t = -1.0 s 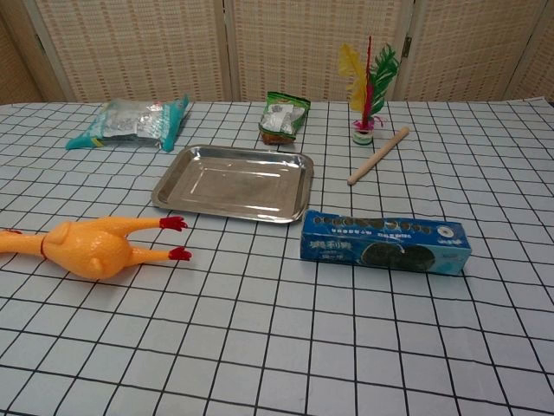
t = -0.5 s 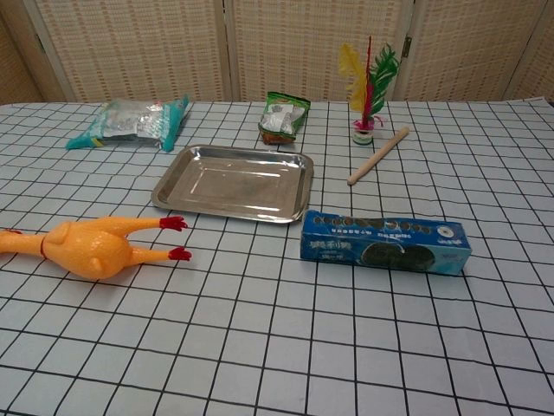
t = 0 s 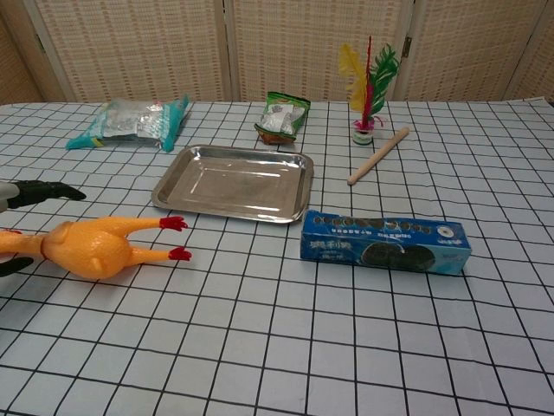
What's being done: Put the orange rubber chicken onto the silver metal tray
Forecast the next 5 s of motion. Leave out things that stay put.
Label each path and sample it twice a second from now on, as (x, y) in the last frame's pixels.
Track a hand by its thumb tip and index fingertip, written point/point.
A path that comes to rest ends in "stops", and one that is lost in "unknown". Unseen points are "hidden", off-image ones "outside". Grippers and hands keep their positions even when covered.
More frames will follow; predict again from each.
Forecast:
orange rubber chicken: (71, 246) (70, 248) (73, 243) (82, 214) (104, 181) (145, 178) (148, 177) (151, 182) (152, 179) (144, 184) (151, 181)
left robot hand: (33, 260)/(86, 197) (45, 278)/(96, 220) (51, 261)/(79, 218) (59, 228)/(79, 189) (77, 199)/(93, 155) (115, 194)/(134, 148) (119, 190)/(138, 146) (121, 192)/(141, 151) (122, 192)/(139, 148) (114, 194)/(136, 153) (121, 192)/(141, 151)
right robot hand: outside outside outside outside outside (341, 160)/(284, 65) (232, 207)/(198, 128) (201, 223)/(182, 156) (204, 192)/(193, 147) (213, 194)/(200, 159) (217, 211)/(190, 124)

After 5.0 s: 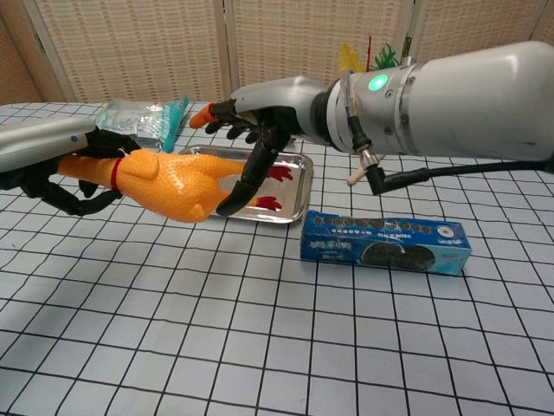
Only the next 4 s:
orange rubber chicken: (151, 181) (165, 185) (162, 176) (146, 167) (172, 158) (208, 155) (226, 165) (229, 179) (229, 175)
left robot hand: (121, 192)/(141, 151) (134, 196)/(154, 153) (131, 191)/(149, 146) (116, 179)/(136, 139) (143, 169)/(160, 132) (183, 166)/(195, 133) (206, 167)/(221, 131) (184, 161)/(209, 111) (144, 148)/(174, 91)
right robot hand: (217, 211)/(190, 124) (201, 214)/(188, 160) (200, 196)/(197, 148) (236, 188)/(209, 141) (463, 125)/(428, 50) outside outside outside outside

